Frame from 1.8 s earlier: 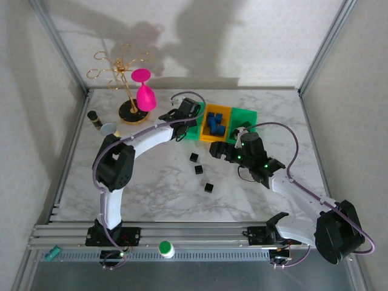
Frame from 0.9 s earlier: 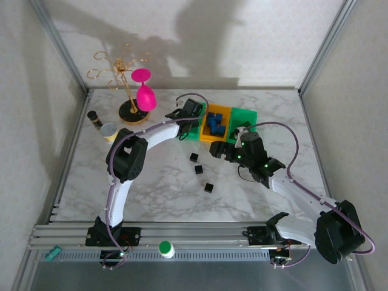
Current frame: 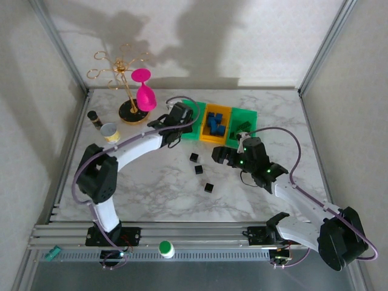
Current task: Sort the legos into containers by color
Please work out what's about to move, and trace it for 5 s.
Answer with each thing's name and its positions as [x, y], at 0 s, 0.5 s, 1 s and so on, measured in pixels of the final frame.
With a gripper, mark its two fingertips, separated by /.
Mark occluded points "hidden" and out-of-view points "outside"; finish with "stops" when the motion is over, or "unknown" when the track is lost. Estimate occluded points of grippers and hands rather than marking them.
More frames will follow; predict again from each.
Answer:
black lego block: [194, 158] hidden hidden hidden hidden hidden hidden hidden hidden [193, 126] [193, 126]
robot's left gripper: [179, 123]/[187, 121] [186, 151]/[197, 152] [188, 154]/[200, 155] [190, 155]/[197, 156] [183, 129]/[189, 129] [184, 117]/[190, 116] [185, 115]/[193, 114] [181, 120]/[190, 119] [191, 163]/[202, 162] [194, 169]/[205, 168] [195, 167]/[202, 167]
robot's right gripper: [214, 152]/[231, 155] [215, 158]/[231, 161] [216, 156]/[233, 160] [216, 156]/[233, 160] [213, 153]/[230, 157] [214, 152]/[231, 155] [215, 152]/[232, 155] [217, 153]/[234, 157] [225, 163]/[243, 169] stops

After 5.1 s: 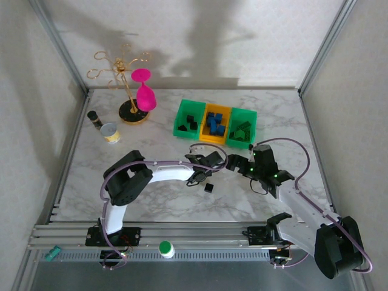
robot's left gripper: [195, 166]/[201, 166] [186, 134]/[192, 133] [183, 119]/[190, 119] [187, 116]/[195, 115] [183, 115]/[192, 114] [194, 150]/[206, 152] [201, 182]/[215, 186] [204, 185]/[213, 188] [204, 183]/[212, 185] [188, 142]/[196, 143] [186, 111]/[192, 110]
robot's right gripper: [227, 161]/[243, 168] [219, 160]/[235, 164] [219, 158]/[235, 162] [219, 157]/[235, 161] [219, 155]/[236, 160] [227, 163]/[244, 169] [233, 171]/[249, 180] [232, 172]/[249, 181] [231, 170]/[247, 178] [224, 163]/[240, 169] [221, 158]/[237, 164]

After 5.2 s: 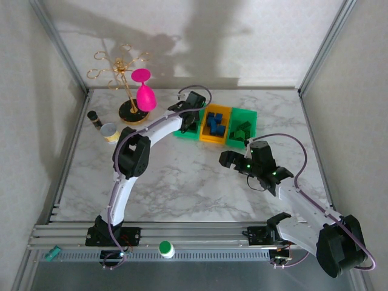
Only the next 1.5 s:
robot's left gripper: [184, 113]/[191, 112] [183, 112]/[194, 110] [126, 123]/[148, 115] [96, 155]/[115, 144]
robot's right gripper: [221, 158]/[237, 163] [234, 145]/[252, 153] [266, 139]/[286, 148] [266, 138]/[286, 143]

